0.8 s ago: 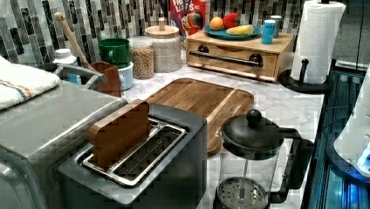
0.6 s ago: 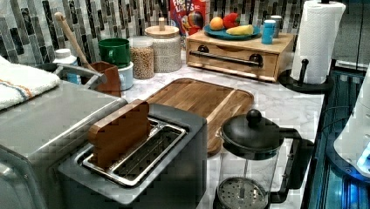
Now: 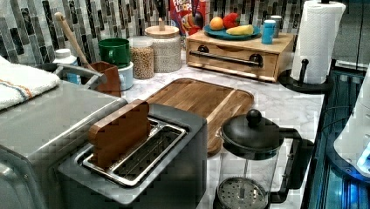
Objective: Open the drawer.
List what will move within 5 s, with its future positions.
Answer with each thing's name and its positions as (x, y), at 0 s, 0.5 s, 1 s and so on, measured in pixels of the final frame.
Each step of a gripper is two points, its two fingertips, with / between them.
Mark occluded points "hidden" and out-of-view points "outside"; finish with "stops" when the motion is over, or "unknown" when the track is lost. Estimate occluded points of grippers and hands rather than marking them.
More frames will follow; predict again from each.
black robot gripper: (162, 17)/(193, 13) (165, 30)/(189, 26) (183, 36)/(201, 30) (201, 38)/(218, 31) (201, 43)/(216, 36) (199, 51)/(212, 42) (203, 61)/(215, 52) (202, 62)/(215, 53) (201, 64)/(214, 54) (206, 71)/(219, 62) (206, 70)/(219, 61)

